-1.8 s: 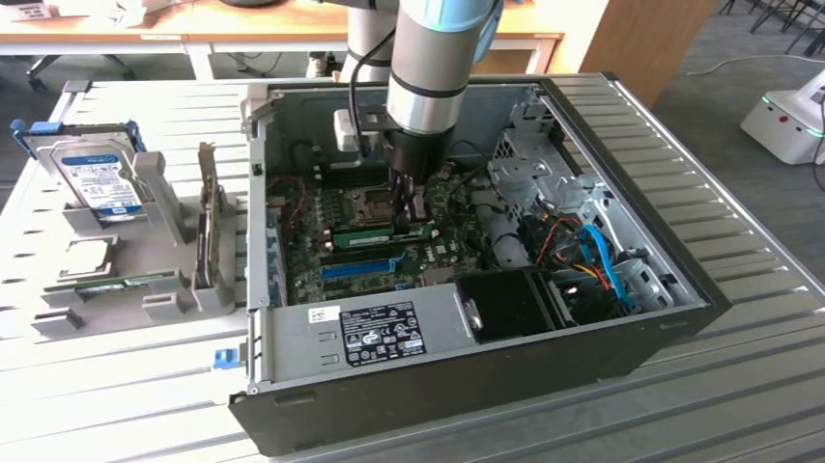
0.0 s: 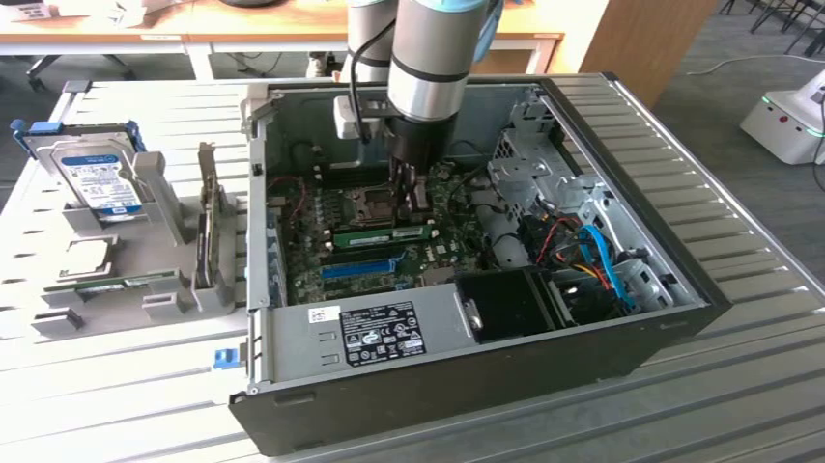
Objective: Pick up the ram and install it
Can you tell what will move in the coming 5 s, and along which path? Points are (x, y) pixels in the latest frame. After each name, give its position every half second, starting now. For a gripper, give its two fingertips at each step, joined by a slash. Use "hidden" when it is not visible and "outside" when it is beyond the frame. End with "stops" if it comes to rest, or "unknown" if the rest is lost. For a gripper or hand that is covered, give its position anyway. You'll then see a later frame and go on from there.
black robot gripper: (402, 223)/(398, 219) (403, 216)/(398, 212) (404, 210)/(398, 207) (405, 204)/(399, 201) (406, 198)/(399, 195) (407, 192)/(400, 190) (408, 185)/(400, 184) (409, 179)/(401, 177) (410, 172)/(401, 171) stops

